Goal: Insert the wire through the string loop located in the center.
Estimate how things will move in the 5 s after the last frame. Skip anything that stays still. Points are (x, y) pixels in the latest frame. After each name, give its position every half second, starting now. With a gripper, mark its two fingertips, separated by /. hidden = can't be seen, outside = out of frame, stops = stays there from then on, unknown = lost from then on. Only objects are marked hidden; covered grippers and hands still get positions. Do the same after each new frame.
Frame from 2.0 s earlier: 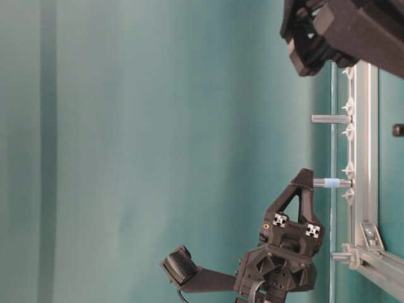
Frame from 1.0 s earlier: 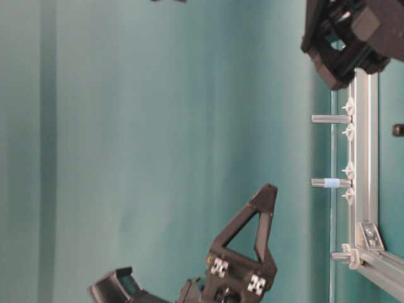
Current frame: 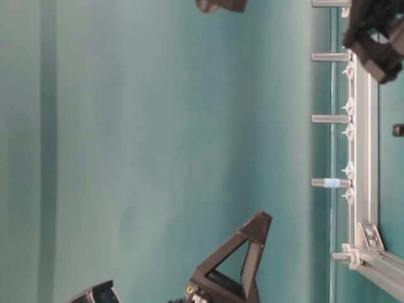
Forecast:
left gripper: (268, 215)/(264, 213) (266, 227)/(262, 223) (271, 230)/(266, 226) (275, 233)/(269, 228) (276, 234)/(270, 229) (279, 236)/(272, 231) (284, 240)/(277, 234) (288, 243)/(281, 236) (289, 244)/(282, 237) (287, 246)/(280, 239) (281, 254)/(273, 247)

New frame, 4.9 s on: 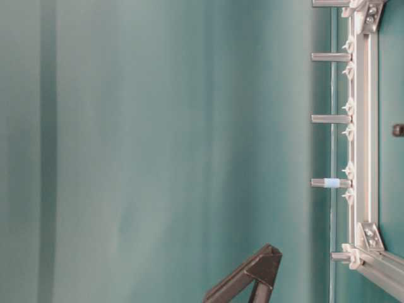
left gripper: (278, 252)/(271, 245) (291, 262)/(283, 254) (292, 263)/(284, 254) (292, 263)/(284, 254) (293, 264)/(284, 255) (294, 266)/(286, 256) (296, 268)/(288, 258) (306, 275)/(298, 264) (321, 283)/(311, 270) (357, 290)/(338, 270) (378, 291)/(352, 267)

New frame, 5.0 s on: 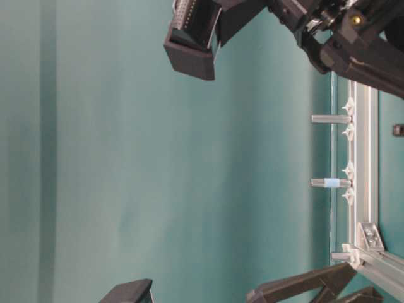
left gripper: (377, 292)/(352, 267) (400, 251)/(371, 232) outside outside outside outside outside outside outside outside outside
right gripper: outside outside outside outside outside outside outside outside outside (362, 49)/(389, 26) (320, 32)/(331, 23)

